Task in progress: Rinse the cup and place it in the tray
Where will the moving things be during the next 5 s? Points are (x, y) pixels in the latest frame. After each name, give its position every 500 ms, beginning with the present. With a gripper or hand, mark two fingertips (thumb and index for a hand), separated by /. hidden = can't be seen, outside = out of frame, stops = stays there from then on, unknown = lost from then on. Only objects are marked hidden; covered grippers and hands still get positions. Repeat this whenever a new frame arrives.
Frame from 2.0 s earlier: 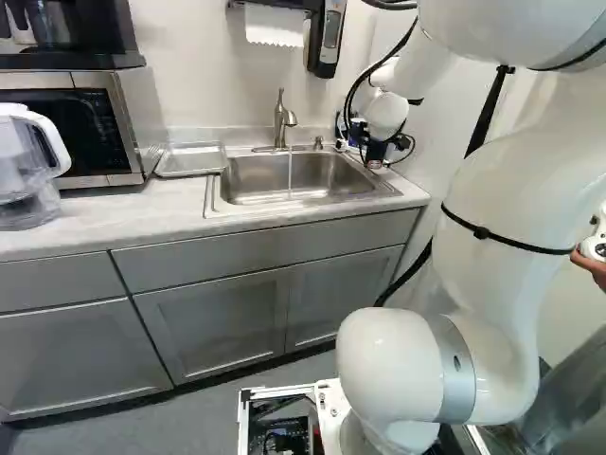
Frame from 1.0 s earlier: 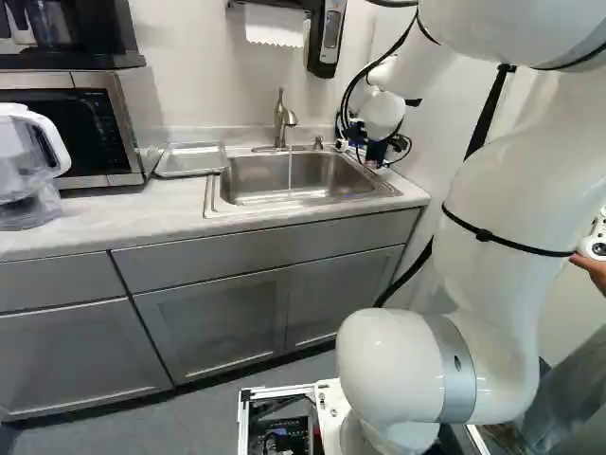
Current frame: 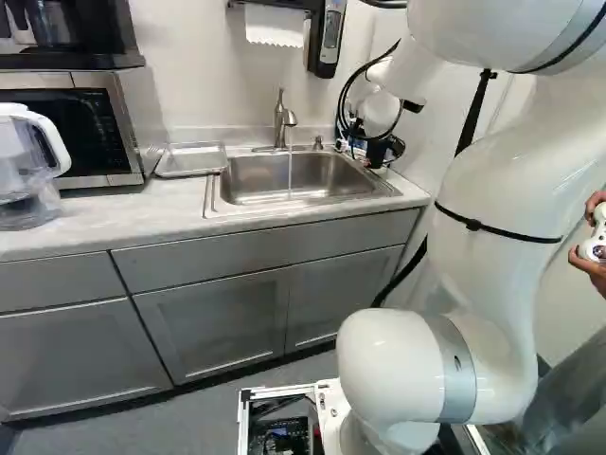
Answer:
dark blue cup: (375, 153) (375, 153) (375, 153) (375, 153) (375, 153) (374, 153) (374, 151) (375, 144) (368, 139) (356, 138) (344, 141)
robot gripper: (360, 144)/(391, 141) (360, 142)/(390, 142) (359, 140)/(390, 143) (359, 140)/(390, 143) (361, 141)/(388, 143) (364, 141)/(385, 143) (365, 140)/(384, 142) (365, 133)/(386, 136) (358, 128)/(379, 130) (346, 126)/(367, 128) (334, 130)/(356, 132)
human hand on the right: (604, 251)/(574, 247) (603, 256)/(577, 249) (604, 252)/(580, 247) (604, 252)/(580, 247) (604, 253)/(579, 248) (604, 253)/(577, 248) (604, 252)/(579, 247) (604, 248)/(577, 246) (604, 250)/(581, 251) (604, 255)/(589, 261) (604, 259)/(595, 268)

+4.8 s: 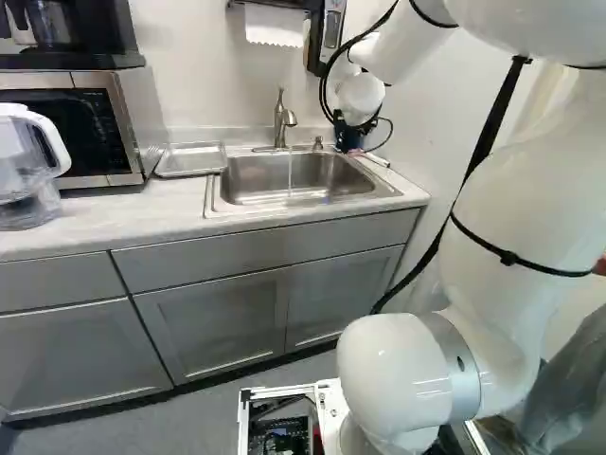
dark blue cup: (348, 136) (338, 149) (328, 161) (320, 169) (315, 172) (309, 172) (301, 172) (296, 172) stops
robot gripper: (338, 125)/(360, 127) (328, 137)/(350, 139) (318, 148)/(340, 150) (310, 157)/(332, 159) (304, 159)/(327, 161) (297, 159)/(320, 160) (289, 159)/(312, 159) (283, 161)/(306, 159) stops

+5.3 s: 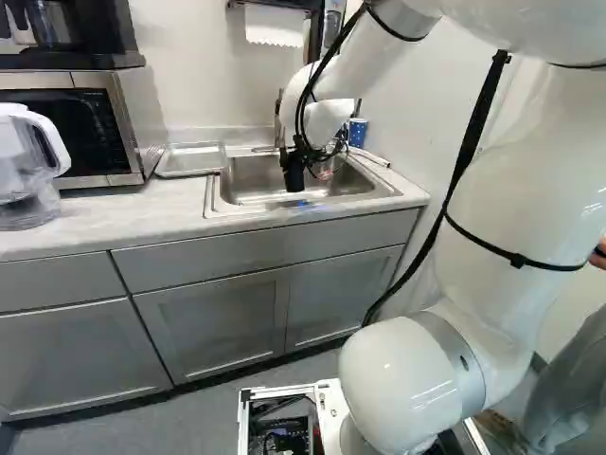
human hand on the left: outside outside (598, 256)/(590, 281) outside outside (603, 274)/(597, 296) (595, 265)/(585, 295) (597, 259)/(583, 286) (599, 253)/(580, 277) stops
human hand on the right: (604, 248)/(591, 258) (601, 265)/(582, 272) outside (604, 272)/(602, 281) outside outside outside outside (604, 277)/(598, 300) stops

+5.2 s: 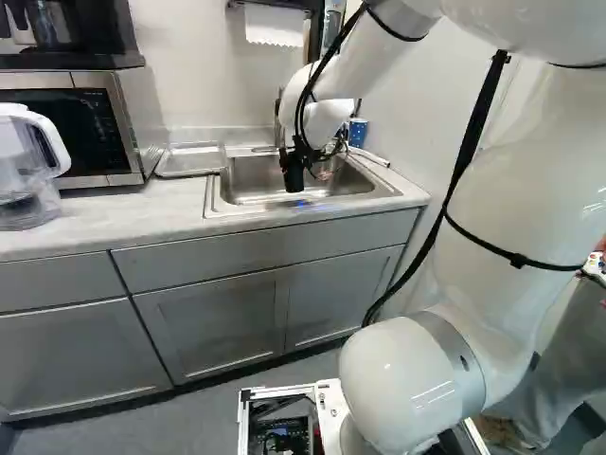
dark blue cup: (293, 174) (280, 173) (266, 166) (256, 155) (251, 146) (247, 137) (243, 129) (240, 122) stops
robot gripper: (280, 163)/(303, 161) (268, 161)/(291, 159) (253, 154)/(276, 152) (242, 144)/(266, 141) (238, 134)/(262, 131) (234, 125)/(259, 122) (230, 116)/(255, 114) (227, 109)/(253, 107) (227, 107)/(253, 109) (229, 106)/(254, 113) (232, 103)/(255, 116)
human hand on the right: (604, 280)/(601, 303) (604, 281)/(602, 304) outside (604, 276)/(598, 295) (604, 279)/(594, 291) (604, 283)/(595, 292) (604, 288)/(596, 295) stops

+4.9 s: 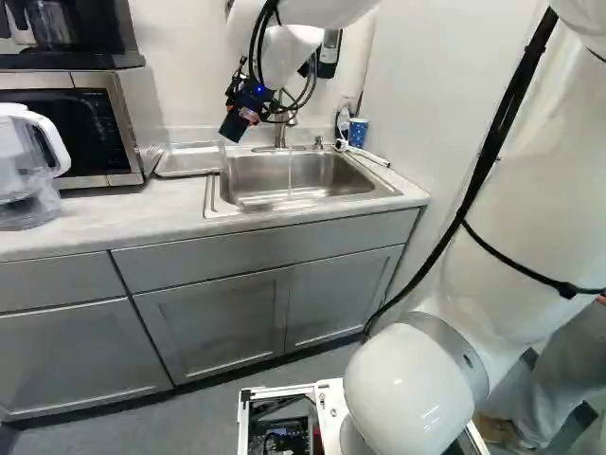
robot gripper: (231, 103)/(255, 116) (235, 100)/(254, 119) (238, 100)/(253, 122) (242, 100)/(251, 124) (246, 102)/(249, 126) (248, 102)/(248, 128) (248, 102)/(248, 128) (248, 102)/(248, 128) (246, 102)/(249, 127) (242, 100)/(250, 124) (239, 100)/(252, 122)

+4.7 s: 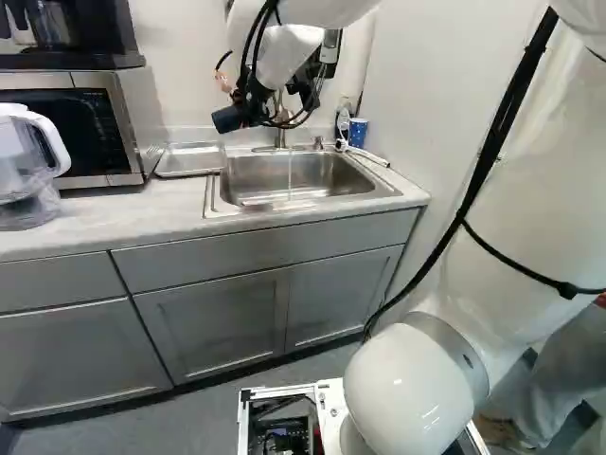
dark blue cup: (234, 117) (234, 118) (235, 120) (237, 122) (239, 122) (240, 121) (237, 121) (226, 117) (211, 115) (204, 118) (203, 125)
robot gripper: (241, 100)/(251, 123) (237, 100)/(253, 121) (234, 101)/(254, 118) (230, 104)/(254, 114) (228, 106)/(253, 111) (226, 108)/(253, 108) (224, 108)/(249, 107) (213, 104)/(238, 102) (197, 102)/(223, 100) (190, 106)/(215, 103) (189, 114)/(214, 111)
human hand on the right: (604, 293)/(596, 300) (604, 293)/(595, 301) (604, 294)/(594, 301) (604, 294)/(594, 301) (604, 294)/(594, 301) (604, 294)/(594, 301) (604, 288)/(592, 299) (604, 276)/(594, 294) stops

